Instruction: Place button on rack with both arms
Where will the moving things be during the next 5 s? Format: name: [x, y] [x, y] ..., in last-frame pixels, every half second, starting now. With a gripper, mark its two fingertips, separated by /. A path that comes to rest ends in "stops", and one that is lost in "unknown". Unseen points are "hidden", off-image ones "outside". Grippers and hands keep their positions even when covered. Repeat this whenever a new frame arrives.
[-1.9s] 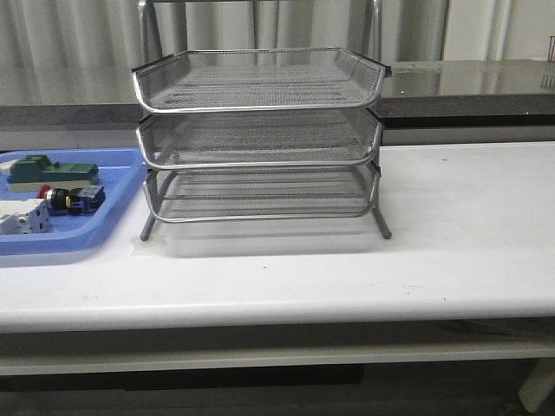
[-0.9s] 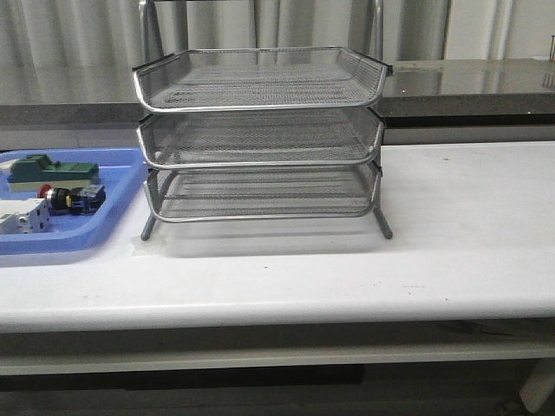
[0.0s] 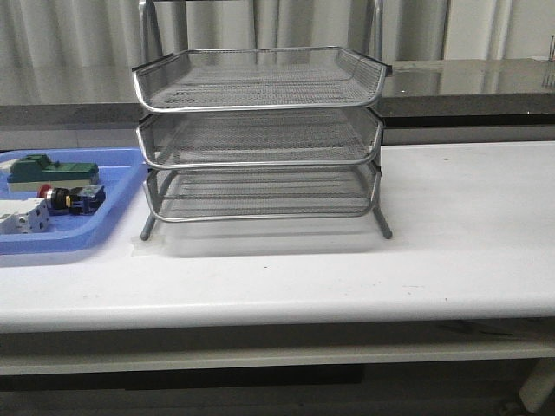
middle silver mesh tray: [259, 138] [259, 138] [259, 138] [259, 138] [259, 138] [259, 138] [259, 138] [257, 146] [255, 154] [253, 167] [251, 181]
robot's right gripper: outside [526, 129]/outside [436, 122]/[466, 136] [381, 128]/[407, 141] [358, 154]/[383, 167] [359, 146]/[382, 159] [364, 153]/[372, 158] [362, 156]/[370, 161] [379, 173]/[388, 178] [388, 204]/[398, 209] [413, 218]/[427, 225]

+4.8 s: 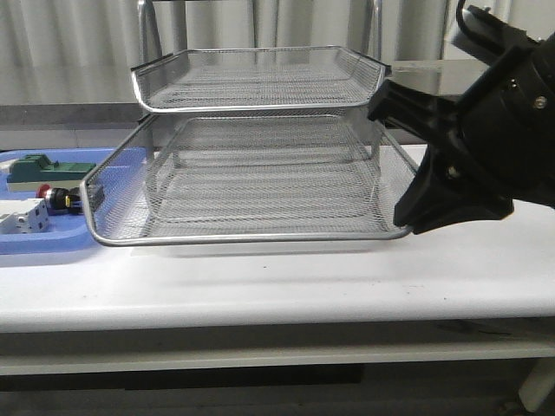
robot's right gripper: [406, 223]/[417, 229] [391, 170]/[461, 204] [458, 133]/[537, 163] outside outside outside outside stops

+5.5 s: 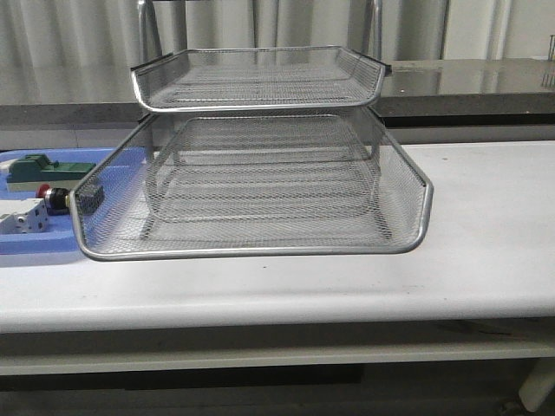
red-capped push button: [71, 199] [71, 199] [71, 199] [71, 199] [71, 199] [71, 199] [71, 199] [71, 199] [67, 195] [52, 161] [34, 94]
robot's left gripper: outside outside outside/[27, 85] [27, 126]/[53, 152] [42, 146]/[64, 172] [53, 171]/[73, 198] [70, 174]/[88, 202] [73, 188]/[90, 215] [78, 200]/[85, 212] [73, 159]/[81, 169] [50, 86]/[63, 94]

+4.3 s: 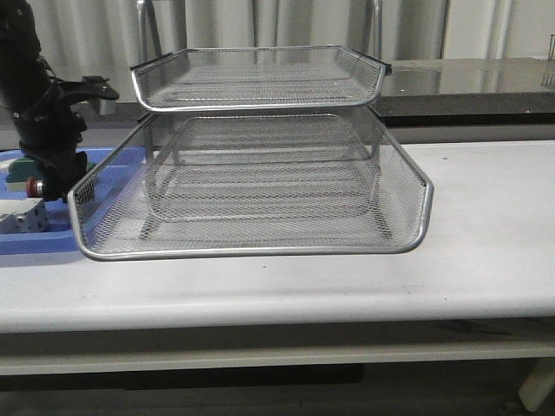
red-capped push button: [60, 188] [41, 121] [23, 53] [96, 62] [192, 90] [238, 120] [249, 152] [261, 183] [264, 190] stops
robot's left gripper: [75, 189]/[81, 199] [60, 114]/[70, 123] [32, 43]/[50, 49] [83, 13]/[101, 17] [217, 52]/[234, 57] [287, 143]/[304, 151] [286, 148]/[305, 158] [282, 146]/[311, 160] [266, 54]/[301, 61] outside outside

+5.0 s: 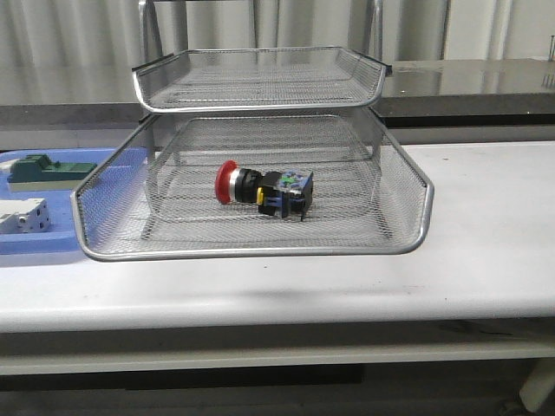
middle silver mesh tray: [251, 185] [251, 185] [251, 185] [251, 185] [251, 185] [251, 185] [251, 185] [251, 185] [251, 185] [251, 185] [254, 169]
red-capped push button: [264, 190] [264, 190] [264, 190] [264, 190] [264, 190] [264, 190] [264, 190] [264, 190] [264, 190] [264, 190] [265, 170]
robot's right gripper: outside outside outside outside outside outside outside [428, 255]/[428, 255] [311, 337]/[311, 337] [304, 317]/[304, 317] [298, 254]/[298, 254]

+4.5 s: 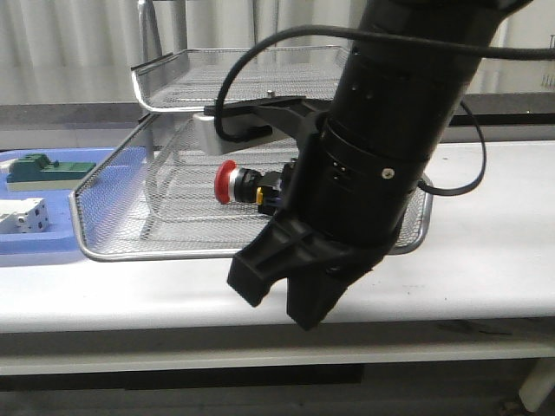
middle silver mesh tray: [251, 185] [254, 169] [257, 153] [260, 137] stops
red-capped push button: [264, 190] [265, 170] [267, 151] [268, 131] stops
robot's right gripper: [304, 317]/[304, 317] [298, 254]/[298, 254] [312, 195]/[312, 195] [338, 195]/[338, 195] [387, 86]/[387, 86] outside outside outside outside outside outside

